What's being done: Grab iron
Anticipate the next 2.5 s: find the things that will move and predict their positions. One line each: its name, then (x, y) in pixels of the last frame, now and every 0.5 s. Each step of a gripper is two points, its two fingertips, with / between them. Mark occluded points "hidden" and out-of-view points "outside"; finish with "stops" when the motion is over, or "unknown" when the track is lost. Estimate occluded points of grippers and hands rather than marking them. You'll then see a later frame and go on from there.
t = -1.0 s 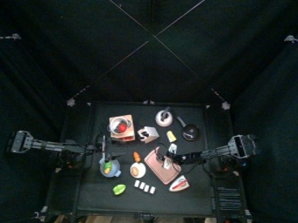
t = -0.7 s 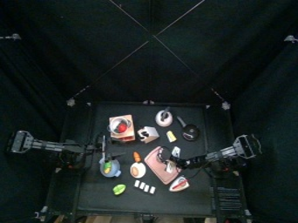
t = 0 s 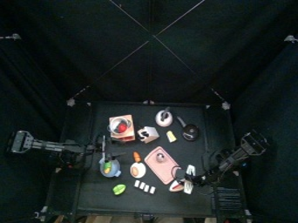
robot's right gripper: (177, 184)/(178, 175) (179, 187)/(180, 178) (179, 189)/(180, 180) (179, 190)/(180, 181) (179, 188)/(180, 183) (182, 189)/(182, 187)

